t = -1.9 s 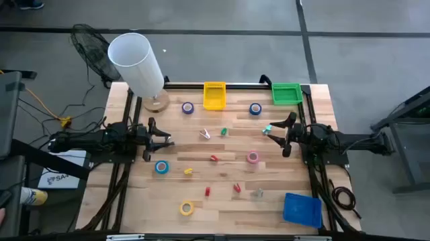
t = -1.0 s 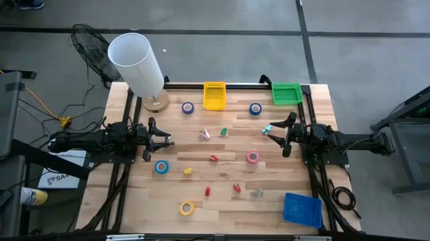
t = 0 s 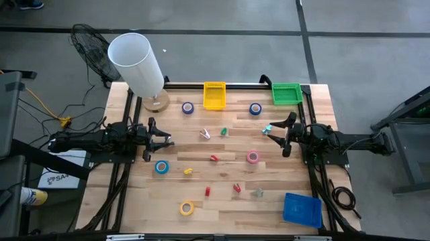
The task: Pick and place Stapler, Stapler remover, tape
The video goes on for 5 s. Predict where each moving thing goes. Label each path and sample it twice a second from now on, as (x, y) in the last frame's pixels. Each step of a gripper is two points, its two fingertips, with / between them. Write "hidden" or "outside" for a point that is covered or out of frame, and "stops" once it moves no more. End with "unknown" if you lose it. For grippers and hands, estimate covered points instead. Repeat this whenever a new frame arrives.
robot's right gripper: (267, 135)/(269, 124) (268, 128)/(272, 118) (274, 115)/(279, 109) (270, 110)/(278, 106) (257, 101)/(266, 100) (247, 101)/(255, 98) (247, 111)/(255, 107) (248, 114)/(255, 110) stops

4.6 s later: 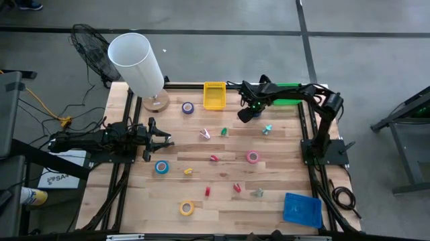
dark blue tape roll: (256, 111) hidden hidden hidden (273, 134) (280, 165) hidden hidden hidden hidden hidden
robot's right gripper: (249, 115)/(253, 112) (251, 114)/(253, 112) (252, 114)/(253, 114) (255, 118)/(255, 118) (266, 133)/(267, 133) (274, 166)/(275, 165) (282, 195)/(283, 195) (286, 206)/(287, 206) (292, 205)/(293, 205) (291, 208)/(292, 207) (292, 213)/(292, 212)

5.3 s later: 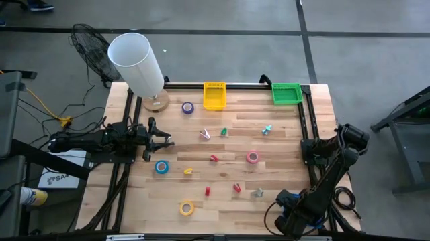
robot's right gripper: (289, 215)/(291, 212) (293, 220)/(299, 215) (284, 205)/(292, 201) (265, 176)/(273, 174) (256, 155)/(264, 152) (256, 154)/(266, 150) (257, 154)/(266, 150) (259, 157)/(267, 154) (264, 159)/(266, 158) (269, 166)/(270, 166) (290, 193)/(291, 193)

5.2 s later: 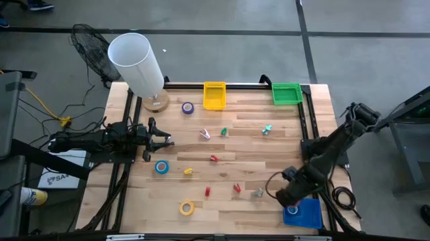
robot's right gripper: (297, 198)/(298, 198) (308, 204)/(309, 203) (313, 207)/(314, 206) (312, 211)/(315, 207) (311, 213)/(317, 206) (284, 194)/(290, 190) (268, 175)/(273, 171) (268, 155)/(271, 149) (277, 140)/(277, 131) (271, 130)/(270, 120) (271, 131)/(269, 121)

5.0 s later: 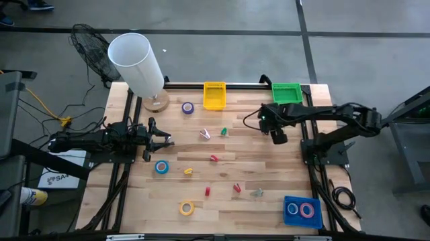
robot's right gripper: (271, 131)/(269, 121) (270, 132)/(267, 124) (268, 131)/(266, 126) (265, 130)/(264, 127) (263, 128)/(263, 127) (264, 122)/(264, 122) (275, 100)/(275, 100) (289, 89)/(289, 89) (285, 90)/(285, 90) (283, 91)/(285, 91) (277, 93)/(282, 91)

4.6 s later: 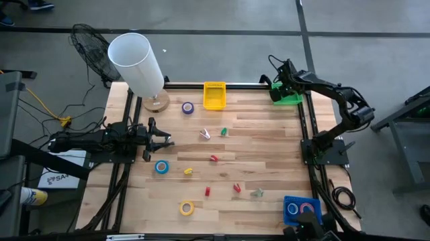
robot's right gripper: (283, 92)/(286, 91) (276, 94)/(281, 92) (266, 105)/(269, 102) (259, 133)/(261, 128) (257, 154)/(257, 148) (252, 179)/(251, 172) (250, 192)/(249, 182) (253, 196)/(254, 186) (255, 198)/(255, 189) (257, 198)/(256, 192) (259, 195)/(259, 193)

